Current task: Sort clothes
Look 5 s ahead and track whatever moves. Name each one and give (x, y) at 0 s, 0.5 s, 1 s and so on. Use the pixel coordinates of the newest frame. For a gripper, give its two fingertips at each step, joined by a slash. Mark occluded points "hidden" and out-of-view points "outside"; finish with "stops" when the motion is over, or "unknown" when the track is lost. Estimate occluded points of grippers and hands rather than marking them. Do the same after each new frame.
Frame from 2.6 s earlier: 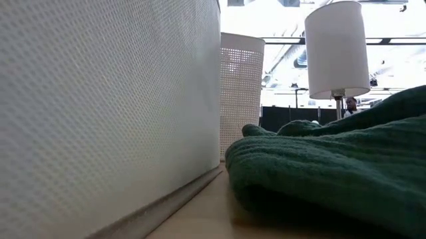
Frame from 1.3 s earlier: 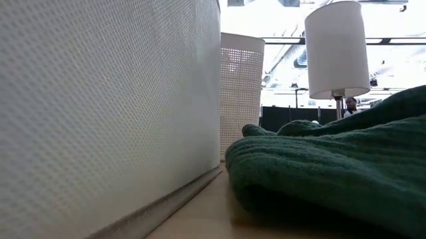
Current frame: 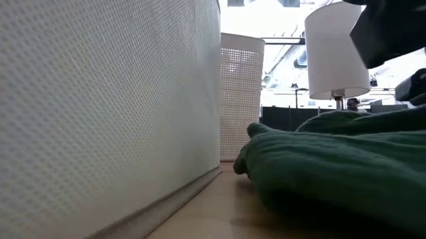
green knit garment: (347, 169) (285, 74) (253, 5) hidden hidden hidden hidden hidden hidden hidden hidden
white perforated plastic basket: (216, 97) (216, 97) (216, 97) (216, 97) (216, 97) (216, 97) (221, 96) (246, 93) (280, 87) (313, 84) (313, 84)
black robot gripper: (411, 119)/(421, 126) outside outside outside outside outside (237, 70)/(249, 70) (271, 70)/(277, 70) (331, 56)/(339, 56) (365, 35)/(376, 35) outside

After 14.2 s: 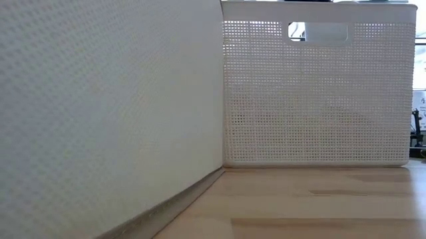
cream fabric storage bin: (109, 113) (109, 113) (109, 113) (109, 113) (109, 113) (109, 113) (109, 113) (102, 111) (94, 108) (89, 106) (89, 106)
white garment: hidden hidden hidden (239, 27) (269, 41) (283, 51) (286, 53) stops

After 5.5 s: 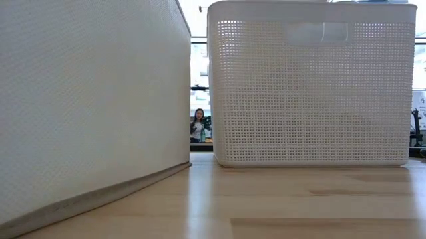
cream fabric storage bin: (89, 106) (89, 106) (89, 106) (89, 107) (87, 108) (83, 109) stops

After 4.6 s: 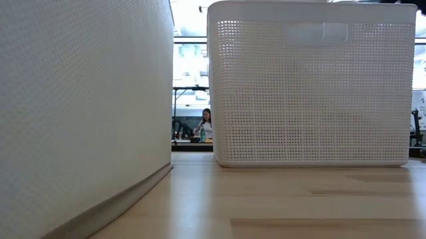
white perforated plastic basket: (313, 84) (313, 84) (280, 84) stops
white garment: (286, 53) (286, 53) (241, 54) stops

